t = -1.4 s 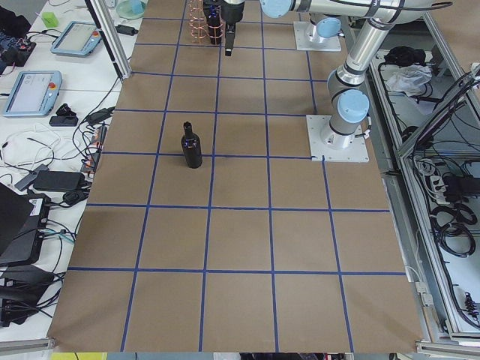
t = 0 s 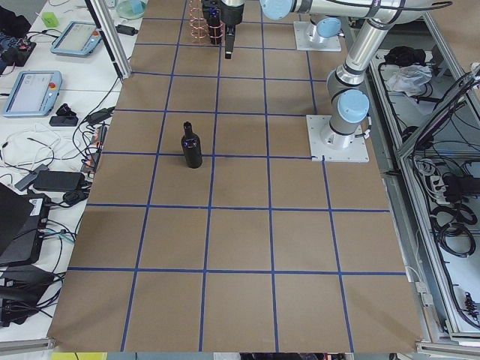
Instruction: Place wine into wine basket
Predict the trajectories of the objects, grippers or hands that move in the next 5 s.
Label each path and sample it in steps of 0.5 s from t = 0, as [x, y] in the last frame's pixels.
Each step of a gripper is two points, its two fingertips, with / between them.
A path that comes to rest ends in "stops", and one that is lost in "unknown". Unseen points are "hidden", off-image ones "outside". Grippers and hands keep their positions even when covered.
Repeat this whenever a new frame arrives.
robot's left gripper: [228, 58]/[229, 44] [228, 59]/[228, 45] [219, 70]/[219, 54] [193, 97]/[195, 79] [177, 120]/[179, 101] [176, 131]/[178, 112] [181, 135]/[182, 120] [184, 137]/[185, 124] [187, 137]/[188, 126] [189, 135]/[190, 128] [189, 131]/[189, 125]

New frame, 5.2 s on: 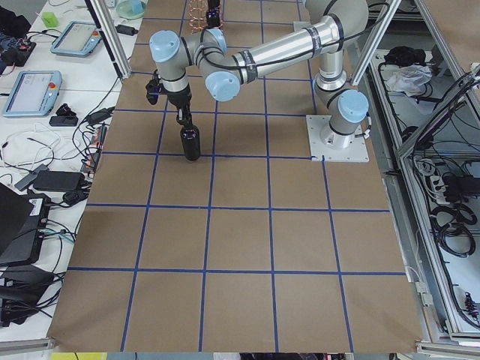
dark wine bottle: [190, 140] [203, 110] [216, 81] [233, 73] [249, 66] [252, 67] stops
robot's left gripper: [188, 125]/[189, 118] [196, 91]/[197, 85] [217, 65]/[217, 59] [237, 51]/[236, 46] [252, 49]/[252, 44] [256, 50]/[256, 45] [256, 50]/[257, 45] [249, 46]/[249, 33] [223, 48]/[220, 33] [213, 72]/[209, 56] [222, 72]/[218, 57]
robot's right gripper: outside outside outside outside outside outside outside outside outside outside [243, 17]/[244, 6]

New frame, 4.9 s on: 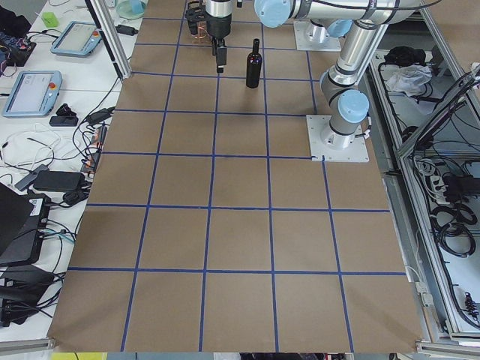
robot's left gripper: [221, 72]/[217, 57] [223, 73]/[220, 57] [223, 73]/[220, 57] [223, 73]/[220, 57] [222, 74]/[219, 58] [223, 73]/[220, 57] [224, 72]/[220, 57] [225, 70]/[220, 54] [225, 69]/[221, 53] [226, 67]/[222, 51] [226, 59]/[222, 44]
robot's right gripper: [240, 10]/outside [249, 34]/[250, 23] [253, 47]/[254, 34] [256, 53]/[257, 40] [255, 56]/[255, 45] [254, 57]/[254, 47] [254, 56]/[254, 47] [254, 54]/[254, 49] [254, 54]/[254, 50] [249, 32]/[249, 28] outside

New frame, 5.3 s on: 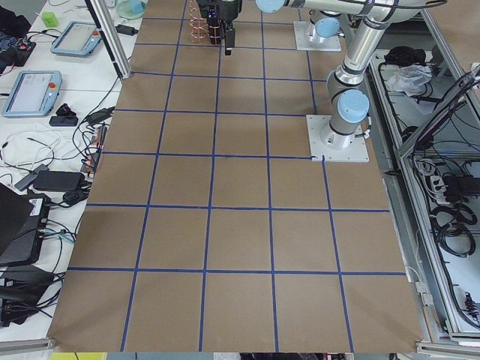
robot's left gripper: [229, 55]/[224, 40] [231, 55]/[226, 40] [232, 54]/[228, 40] [233, 54]/[231, 39] [234, 53]/[232, 38] [234, 52]/[232, 38] [234, 52]/[233, 37] [234, 52]/[234, 37] stops

